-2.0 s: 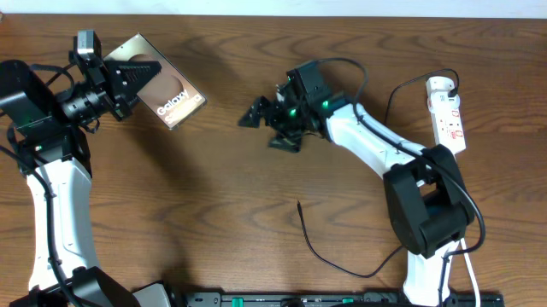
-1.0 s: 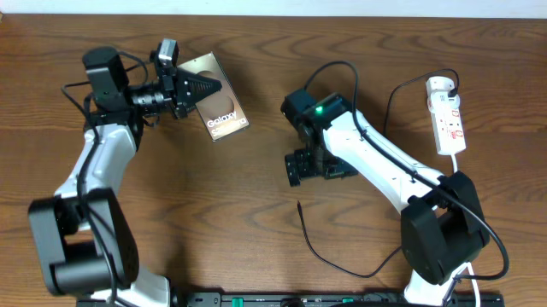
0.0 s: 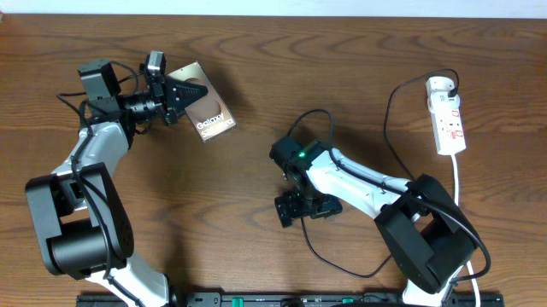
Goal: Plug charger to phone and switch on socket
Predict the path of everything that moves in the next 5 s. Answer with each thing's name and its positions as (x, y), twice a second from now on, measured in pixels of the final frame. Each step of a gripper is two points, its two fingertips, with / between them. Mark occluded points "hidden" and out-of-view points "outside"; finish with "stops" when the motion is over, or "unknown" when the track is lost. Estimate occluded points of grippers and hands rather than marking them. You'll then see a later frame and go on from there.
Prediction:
Galaxy smartphone: (202, 101) (202, 101) (202, 101) (202, 101) (201, 101) (198, 100) (190, 94) (181, 88) (203, 87) (207, 88) (208, 88)
black charger cable: (379, 186) (379, 186) (379, 186) (380, 186) (381, 184) (379, 179) (367, 168) (355, 157) (344, 153) (343, 150) (341, 148)
robot's left gripper: (209, 93)/(209, 92) (209, 93)/(209, 92) (209, 93)/(209, 92) (209, 93)/(209, 92) (209, 93)/(209, 92) (203, 92)/(203, 91) (187, 90)/(187, 89) (185, 81)/(185, 80) (212, 79)/(212, 78) (216, 80)/(216, 79) (217, 80)/(217, 80)
robot's right gripper: (287, 225)/(323, 216) (293, 218)/(314, 214) (302, 215)/(309, 213) (305, 214)/(306, 214) (305, 214)/(305, 214) (304, 189)/(304, 189) (289, 148)/(289, 148) (260, 159)/(260, 159) (244, 159)/(244, 159) (240, 149)/(240, 149) (238, 144)/(238, 144)

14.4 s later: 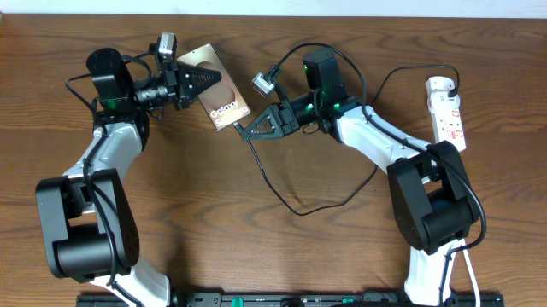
Galaxy smartphone: (214, 87) (213, 86) (213, 86) (212, 85) (191, 87) (171, 89) (161, 94) (168, 114) (180, 133) (196, 152) (196, 166)
black charger cable: (344, 146) (344, 146) (344, 145) (344, 145) (336, 143) (328, 141) (324, 140) (328, 147) (334, 157) (340, 167) (338, 174)
robot's left gripper: (224, 80)/(224, 79) (224, 79)/(224, 79) (223, 77)/(223, 77) (223, 78)/(223, 78) (230, 88)/(230, 87) (191, 80)/(191, 80) (164, 84)/(164, 83) (171, 104)/(171, 103) (181, 123)/(181, 122) (202, 145)/(202, 144) (197, 162)/(197, 161)
robot's right gripper: (243, 134)/(243, 134) (242, 134)/(242, 134) (241, 130)/(241, 130) (240, 129)/(240, 129) (238, 123)/(240, 126) (239, 124)/(240, 127) (239, 124)/(240, 127) (245, 114)/(248, 118) (285, 112)/(300, 128) (310, 120)/(340, 126) (331, 119)/(369, 120)

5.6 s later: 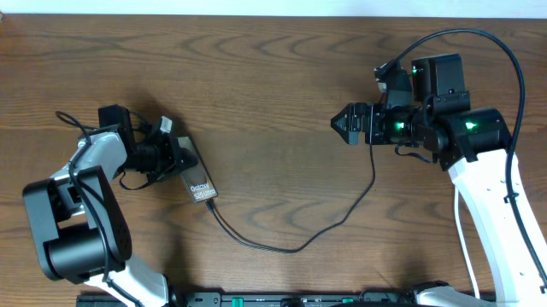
Galaxy smartphone: (194, 170) (197, 174) (201, 175) (204, 175) (207, 176) stops
black charger cable: (337, 175) (338, 177) (341, 176) (344, 175) (347, 175) stops
robot's left gripper: (195, 162)/(196, 162) (199, 168)/(200, 167) (196, 172)/(202, 167) (195, 174)/(209, 162) (194, 181)/(212, 164) (192, 195)/(213, 175) (175, 190)/(201, 173) (137, 143)/(181, 142) (132, 147)/(180, 150) (138, 149)/(182, 148) (143, 154)/(185, 150)
robot's right gripper: (334, 123)/(371, 123) (334, 123)/(372, 123) (334, 123)/(372, 123) (334, 123)/(372, 123) (334, 123)/(372, 123) (334, 124)/(372, 124) (339, 127)/(379, 127) (367, 119)/(413, 123) (486, 71)/(536, 92) (484, 82)/(512, 101) (468, 90)/(494, 106)

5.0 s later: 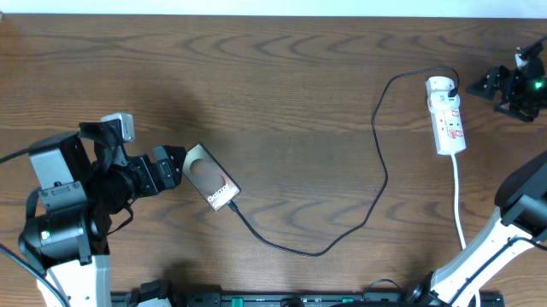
robot's right gripper: (468, 90)/(494, 106) (438, 98)/(464, 108) (438, 99)/(466, 109) (431, 96)/(460, 105) (428, 99)/(457, 108) (426, 100)/(455, 110) (426, 100)/(455, 111) (425, 101)/(454, 111) (425, 103)/(454, 113) (423, 102)/(452, 114) (425, 105)/(454, 120)

